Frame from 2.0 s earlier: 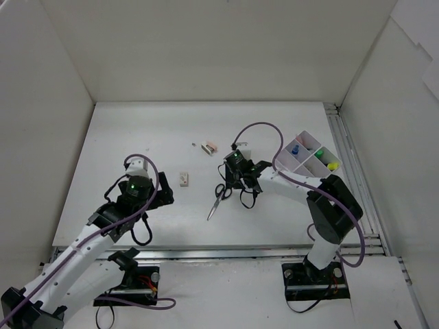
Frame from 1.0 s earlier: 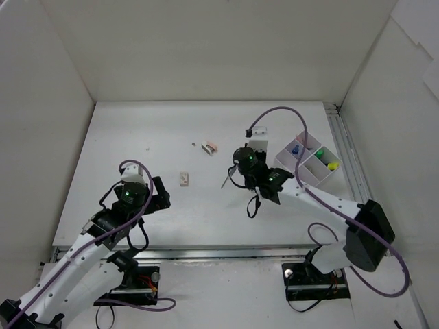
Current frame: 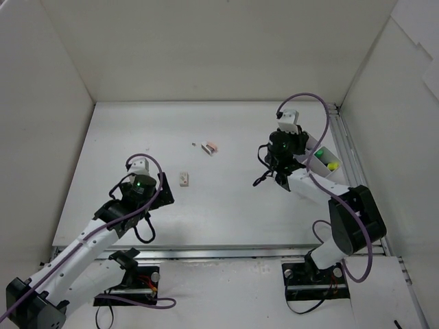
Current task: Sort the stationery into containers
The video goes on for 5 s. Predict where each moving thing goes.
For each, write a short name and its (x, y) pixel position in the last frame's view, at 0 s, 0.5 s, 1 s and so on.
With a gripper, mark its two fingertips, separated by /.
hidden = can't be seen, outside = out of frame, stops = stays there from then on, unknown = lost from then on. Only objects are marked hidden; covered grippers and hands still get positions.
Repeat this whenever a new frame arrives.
black-handled scissors: hidden (296, 137) hidden hidden (278, 157) stops
robot's left gripper: (146, 199)/(170, 192) (144, 198)/(168, 191) (144, 198)/(167, 191) (143, 198)/(167, 191) (142, 199)/(166, 191) (141, 198)/(164, 190) (148, 192)/(171, 187) (148, 189)/(171, 184) (148, 188)/(171, 183) (152, 187)/(174, 183) (157, 181)/(179, 178)
robot's right gripper: (306, 136)/(306, 136) (306, 138)/(306, 138) (299, 142)/(300, 142) (290, 145)/(295, 145) (235, 135)/(255, 130) (202, 147)/(220, 139) (203, 149)/(216, 143) (206, 151)/(211, 149) (207, 152)/(211, 151) (237, 155)/(242, 153) (297, 165)/(303, 163)

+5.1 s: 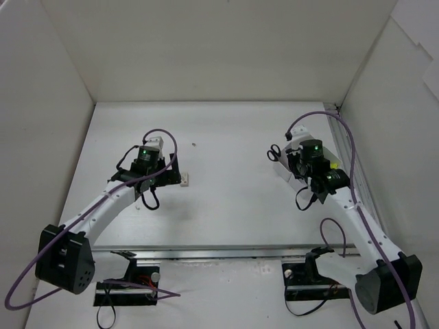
small white staple box: (184, 179) (184, 179) (184, 179) (184, 179) hidden hidden (213, 186) (219, 188) hidden (247, 164) hidden
robot's left gripper: (157, 180)/(180, 177) (163, 178)/(184, 176) (169, 179)/(190, 177) (172, 179)/(193, 178) (184, 180)/(189, 180) (189, 181)/(193, 182) (212, 192)/(214, 195) (213, 189)/(216, 192) (203, 178)/(220, 193) (167, 177)/(191, 181) (141, 192)/(166, 188)
robot's right gripper: (297, 166)/(302, 164) (302, 175)/(307, 173) (299, 177)/(316, 170) (292, 167)/(317, 158) (288, 165)/(314, 162) (268, 169)/(291, 163) (233, 179)/(249, 173) (216, 186)/(220, 185) (215, 183)/(216, 183) (280, 155)/(282, 155) (317, 178)/(319, 179)

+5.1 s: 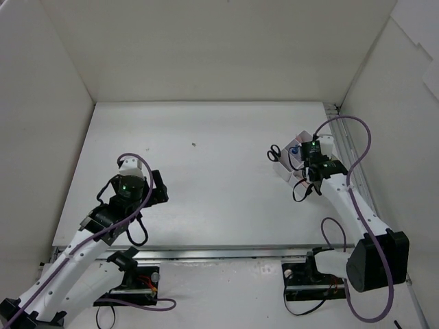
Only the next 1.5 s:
robot's left gripper: (141, 192)/(166, 188) (139, 193)/(164, 188) (138, 189)/(163, 184) (130, 186)/(155, 179)
robot's right gripper: (317, 179)/(319, 179) (306, 177)/(308, 176) (281, 165)/(306, 162) (286, 167)/(313, 170)

